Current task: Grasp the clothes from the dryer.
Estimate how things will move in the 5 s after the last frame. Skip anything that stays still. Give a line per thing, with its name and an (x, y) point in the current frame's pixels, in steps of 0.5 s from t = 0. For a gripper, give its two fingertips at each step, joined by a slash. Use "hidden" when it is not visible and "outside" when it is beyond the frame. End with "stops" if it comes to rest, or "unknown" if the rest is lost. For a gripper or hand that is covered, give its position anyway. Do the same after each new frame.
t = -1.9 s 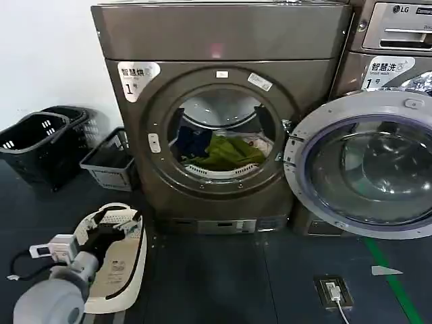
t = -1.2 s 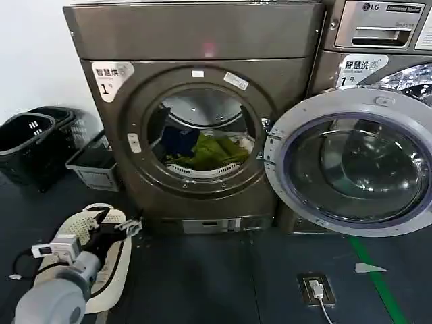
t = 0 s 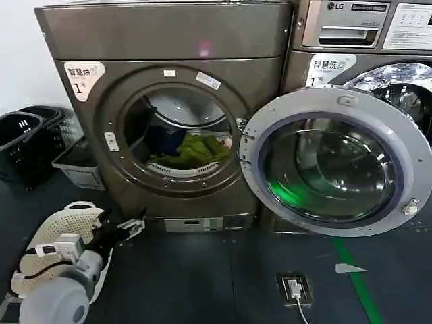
olive green garment: (191, 151) (187, 151) (178, 152) (180, 151) (180, 151) (179, 152) (178, 156) (179, 160) (178, 165) (177, 172) (177, 179)
robot's left gripper: (120, 203)/(147, 203) (121, 202)/(147, 203) (121, 202)/(147, 202) (127, 199)/(152, 200) (130, 200)/(156, 201) (131, 198)/(156, 200) (133, 197)/(158, 199) stops

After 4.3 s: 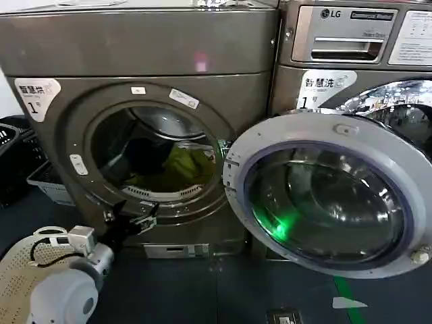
olive green garment: (178, 169) (177, 176) (177, 183) (177, 192) (178, 200) (180, 204) stops
robot's left gripper: (134, 196)/(159, 199) (135, 196)/(160, 198) (135, 196)/(160, 199) (137, 197)/(162, 199) (138, 197)/(163, 200) (137, 198)/(162, 201) (140, 196)/(165, 199) (151, 187)/(174, 190) (159, 172)/(181, 173) (166, 160)/(186, 161) (171, 148)/(190, 148)

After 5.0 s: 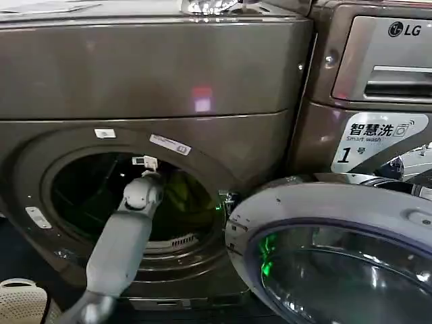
robot's left gripper: (171, 148)/(190, 148) (179, 139)/(197, 141) (187, 144)/(204, 149) (198, 156)/(211, 165) (204, 171)/(212, 185) (200, 186)/(203, 202) (190, 196)/(189, 213) (184, 205)/(182, 219) (182, 214)/(182, 218) (181, 218)/(181, 218) (182, 212)/(182, 212)

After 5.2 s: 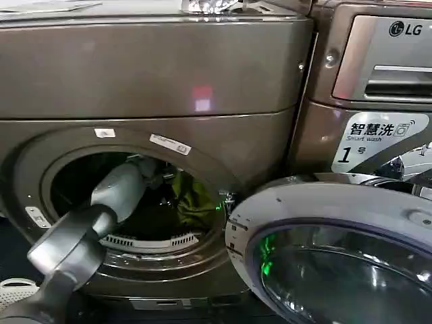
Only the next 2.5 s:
olive green garment: (189, 202) (189, 198) (188, 194) (184, 189) (182, 187) (180, 187)
robot's left gripper: (185, 205)/(185, 205) (200, 183)/(200, 183) (201, 155)/(201, 155) (190, 126)/(190, 126) (170, 116)/(170, 116) (166, 117)/(166, 117)

